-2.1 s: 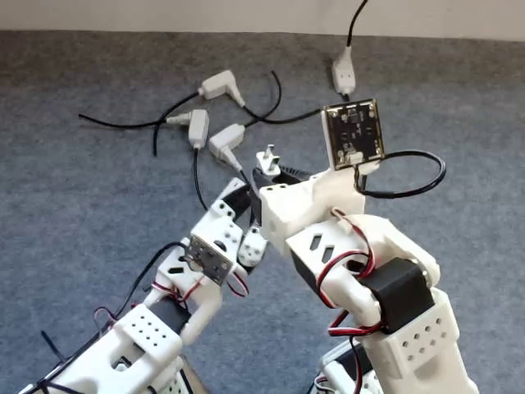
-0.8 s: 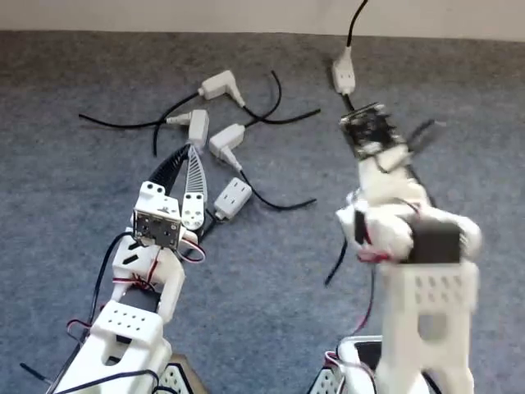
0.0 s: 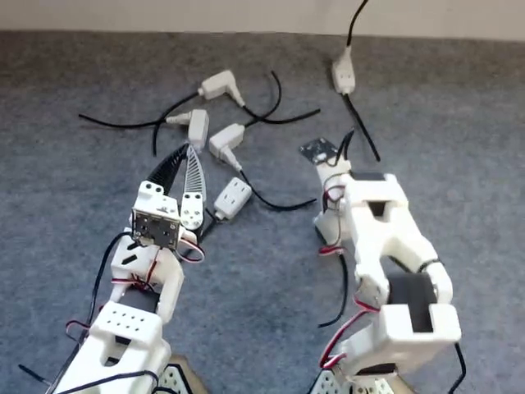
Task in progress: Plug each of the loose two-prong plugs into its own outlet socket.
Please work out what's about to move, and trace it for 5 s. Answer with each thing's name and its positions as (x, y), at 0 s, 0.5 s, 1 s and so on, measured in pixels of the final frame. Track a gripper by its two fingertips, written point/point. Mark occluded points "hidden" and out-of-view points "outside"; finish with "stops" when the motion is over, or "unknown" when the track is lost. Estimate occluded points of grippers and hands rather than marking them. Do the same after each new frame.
white two-prong plug with black cord: (338, 240) (337, 237) (337, 237) (337, 236) (336, 234) (337, 227) (345, 177) (346, 190) (324, 190) (313, 195) (305, 205)
left gripper: (187, 143)/(192, 144) (187, 144)/(192, 145) (187, 144)/(192, 145) (187, 144)/(192, 145) (187, 144)/(192, 145) (187, 144)/(192, 145) (187, 144)/(192, 145) (203, 146)/(208, 147) (255, 142)/(260, 144) (298, 164)/(302, 167) (307, 173)/(311, 175)
right gripper: (331, 236)/(345, 230) (330, 233)/(344, 227) (330, 233)/(344, 227) (330, 231)/(344, 226) (329, 229)/(343, 224) (330, 223)/(344, 218) (336, 175)/(351, 169) (331, 181)/(348, 174) (314, 188)/(330, 179) (304, 195)/(320, 185) (297, 205)/(312, 195)

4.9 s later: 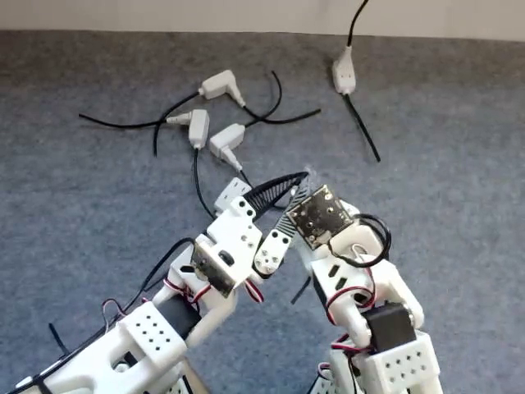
white two-prong plug with black cord: (306, 201) (300, 221) (304, 241) (304, 220) (296, 217) (294, 223) (299, 225) (308, 268) (316, 327) (322, 330) (322, 330)
left gripper: (308, 172)/(311, 175) (304, 176)/(310, 177) (271, 153)/(275, 154) (260, 144)/(264, 147) (274, 164)/(278, 166) (268, 160)/(272, 163) (281, 176)/(285, 178) (295, 197)/(298, 200) (292, 198)/(296, 201) (235, 165)/(241, 166) (189, 164)/(195, 165)
right gripper: (298, 201)/(313, 191) (294, 222)/(310, 211) (291, 239)/(305, 227) (294, 222)/(308, 212) (288, 220)/(301, 208) (284, 225)/(298, 214) (289, 227)/(303, 216) (292, 221)/(301, 214) (300, 214)/(306, 211) (334, 208)/(341, 204) (334, 241)/(344, 238)

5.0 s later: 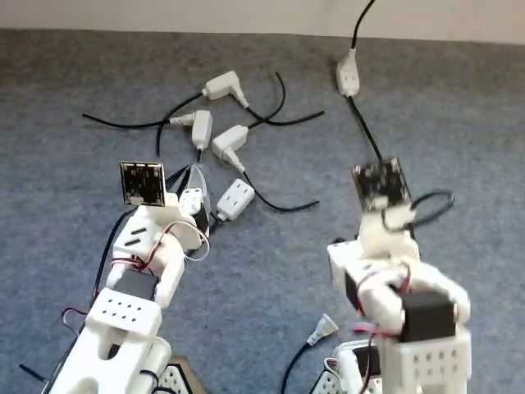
left gripper: (189, 164)/(195, 165) (195, 166)/(202, 166) (236, 215)/(242, 218) (277, 263)/(282, 269) (318, 312)/(322, 321) (316, 300)/(323, 314) (316, 302)/(334, 318) (318, 309)/(336, 331) (317, 313)/(335, 334) (316, 317)/(333, 335) (317, 321)/(330, 335)
right gripper: (334, 241)/(344, 238) (355, 234)/(363, 232) (412, 253)/(417, 253) (468, 273)/(471, 274) (523, 292)/(523, 295) outside outside outside outside outside outside

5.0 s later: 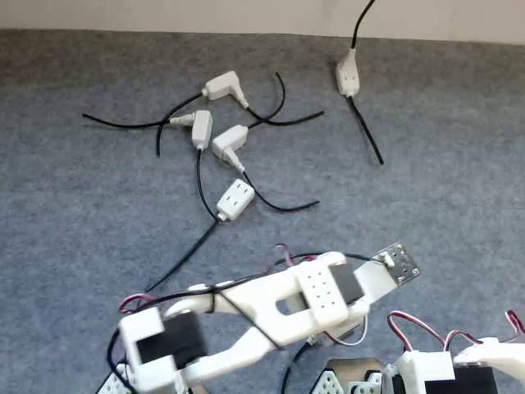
white two-prong plug with black cord: (322, 330) (323, 314) (323, 297) (310, 278) (244, 250) (231, 244) (231, 244) (231, 244) (231, 244) (244, 245) (244, 230)
left gripper: (317, 321)/(330, 335) (319, 304)/(331, 317) (321, 287)/(332, 299) (309, 267)/(320, 277) (239, 238)/(253, 242) (219, 234)/(240, 237) (212, 236)/(240, 239) (210, 231)/(236, 239) (224, 234)/(240, 237) (239, 234)/(253, 239) (239, 219)/(253, 224)

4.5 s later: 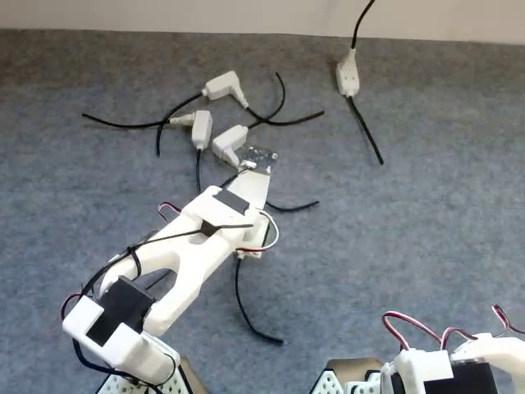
white two-prong plug with black cord: (244, 245) (244, 230) (244, 214) (253, 205) (263, 200) (264, 202) (265, 203) (265, 203) (265, 206) (264, 204) (213, 176)
left gripper: (239, 234)/(253, 239) (239, 219)/(253, 224) (239, 204)/(253, 209) (247, 197)/(264, 202) (254, 194)/(275, 199) (255, 196)/(276, 201) (256, 198)/(277, 203) (256, 197)/(276, 202) (259, 197)/(275, 203) (260, 195)/(276, 201) (203, 176)/(220, 176)
right gripper: outside outside outside outside (438, 230)/(445, 231) (347, 198)/(355, 194) (279, 186)/(287, 180) (259, 197)/(268, 190) (270, 183)/(277, 176) (301, 188)/(309, 182) (363, 215)/(372, 213)

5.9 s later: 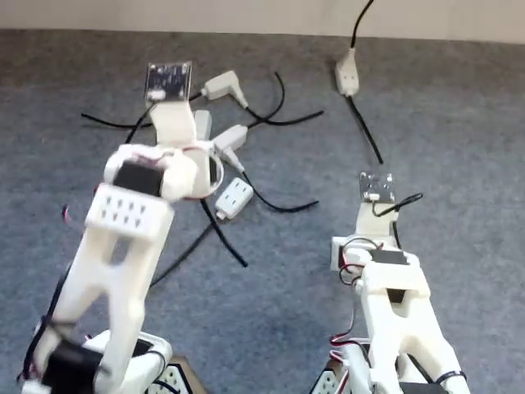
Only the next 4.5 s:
white two-prong plug with black cord: (192, 163) (213, 171) (225, 176) (235, 181) (235, 182) (238, 204) (234, 228) (230, 251) (227, 266) (240, 211)
white outlet socket block with black cord: (234, 199) (234, 199) (234, 199) (234, 199) (234, 199) (227, 212) (224, 224) (220, 236) (217, 244) (223, 189)
left gripper: (183, 157)/(198, 154) (205, 175)/(209, 165) (218, 183)/(220, 171) (228, 188)/(231, 176) (228, 190)/(231, 177) (229, 215)/(235, 199) (222, 224)/(228, 219) (216, 232)/(222, 239) (205, 241)/(210, 259) (213, 186)/(218, 203)

